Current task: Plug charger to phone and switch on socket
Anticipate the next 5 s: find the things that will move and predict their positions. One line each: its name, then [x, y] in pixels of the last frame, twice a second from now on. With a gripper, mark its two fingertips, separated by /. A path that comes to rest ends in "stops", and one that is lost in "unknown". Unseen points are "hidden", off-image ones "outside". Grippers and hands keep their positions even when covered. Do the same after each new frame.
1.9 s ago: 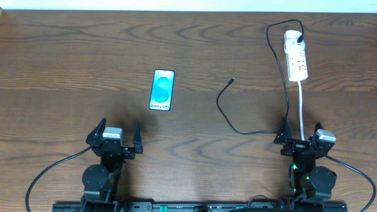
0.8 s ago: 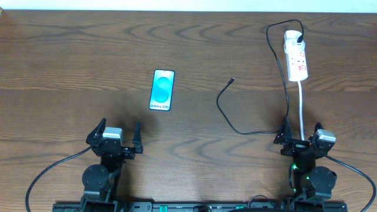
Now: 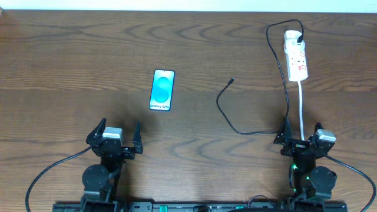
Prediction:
robot's left gripper: [106, 119]/[137, 122] [106, 119]/[137, 122] [106, 119]/[137, 122] [106, 119]/[137, 122] [109, 121]/[139, 124] [103, 109]/[136, 113] [101, 89]/[135, 94] [119, 58]/[150, 62] [130, 66]/[159, 67] [115, 53]/[146, 52] [119, 58]/[147, 55]
robot's right gripper: [285, 117]/[316, 123] [285, 117]/[316, 123] [285, 117]/[316, 123] [286, 117]/[316, 122] [284, 115]/[315, 119] [278, 112]/[309, 111] [276, 84]/[307, 83] [260, 73]/[292, 68] [249, 69]/[280, 59] [240, 70]/[270, 61] [241, 70]/[271, 62]

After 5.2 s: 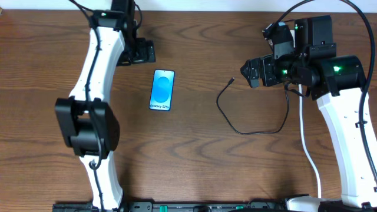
blue-screen Galaxy phone: [162, 90] [162, 90] [162, 90] [162, 90] [162, 90] [162, 90] [163, 90] [163, 91] [158, 86] [151, 78] [147, 71]
robot's left gripper: [124, 62]/[152, 60] [140, 72]/[166, 71] [146, 84]/[172, 83] [149, 84]/[175, 83] [150, 86]/[175, 85] [150, 89]/[175, 89] [153, 89]/[174, 89] [155, 90]/[172, 89] [151, 87]/[169, 87] [143, 78]/[161, 71] [145, 79]/[153, 60]
robot's right gripper: [241, 70]/[271, 62] [242, 72]/[272, 64] [242, 73]/[272, 65] [242, 75]/[272, 67] [242, 76]/[272, 69] [242, 77]/[272, 70] [242, 77]/[272, 70] [242, 77]/[272, 70] [242, 77]/[272, 69] [238, 70]/[268, 65] [205, 68]/[231, 63]

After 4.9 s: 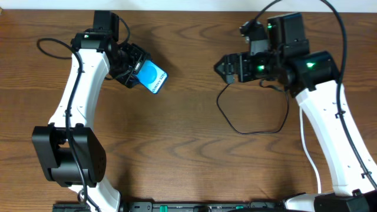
blue-screen Galaxy phone: [145, 72] [154, 69] [154, 68] [155, 69] [157, 69] [167, 73] [180, 55] [192, 38] [196, 26] [188, 22] [182, 19]
robot's left gripper: [140, 79]/[151, 61] [152, 79]/[158, 58] [153, 79]/[158, 58] [156, 79]/[160, 58] [156, 79]/[160, 58] [157, 74]/[159, 61] [157, 70]/[159, 62] [161, 59]/[169, 39] [163, 38]/[171, 21] [162, 33]/[170, 16] [164, 25]/[171, 11]
robot's right gripper: [213, 68]/[239, 63] [184, 70]/[205, 66] [164, 73]/[179, 71] [160, 70]/[171, 69] [161, 72]/[167, 71] [162, 72]/[162, 72] [171, 66]/[171, 66] [205, 38]/[205, 38] [202, 22]/[202, 22] [191, 20]/[191, 20] [186, 19]/[186, 19]

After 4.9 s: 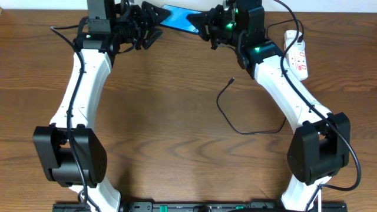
blue-screen Galaxy phone: [181, 19] [182, 19] [182, 19] [180, 22] [177, 20] [176, 20] [174, 23] [172, 25] [170, 26] stops
robot's left gripper: [162, 28]/[170, 12] [170, 26]/[176, 13] [171, 23]/[175, 11] [170, 25]/[173, 13] [168, 20]/[170, 10] [168, 15]/[169, 7] [168, 14]/[169, 7] [168, 17]/[170, 7] [167, 20]/[173, 8] [165, 14]/[169, 5] [166, 17]/[168, 8]
robot's right gripper: [187, 19]/[187, 19] [185, 20]/[185, 20] [186, 22]/[186, 22] [183, 28]/[183, 28] [179, 30]/[179, 30] [176, 32]/[176, 32] [174, 35]/[174, 35] [173, 39]/[173, 39] [170, 45]/[170, 46] stops

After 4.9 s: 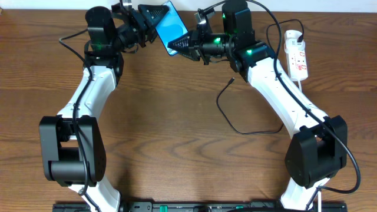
blue-screen Galaxy phone: [169, 28] [167, 28] [166, 28] [166, 27] [166, 26] [166, 25] [167, 26] [169, 28] [170, 31] [169, 35] [169, 40]
robot's left gripper: [165, 17]/[168, 8] [169, 20]/[170, 12] [169, 19]/[170, 13] [169, 17]/[169, 15] [169, 16]/[168, 14] [168, 12]/[168, 12] [170, 13]/[170, 12] [170, 16]/[170, 16] [170, 17]/[170, 16] [170, 28]/[171, 27] [170, 28]/[171, 27]
robot's right gripper: [169, 48]/[169, 48] [166, 49]/[166, 49] [164, 50]/[164, 50] [164, 50]/[164, 50] [164, 50]/[164, 50] [155, 53]/[161, 59] [190, 44]/[196, 50] [220, 69]/[233, 72] [229, 70]/[252, 71] [228, 70]/[258, 71] [228, 70]/[258, 71]

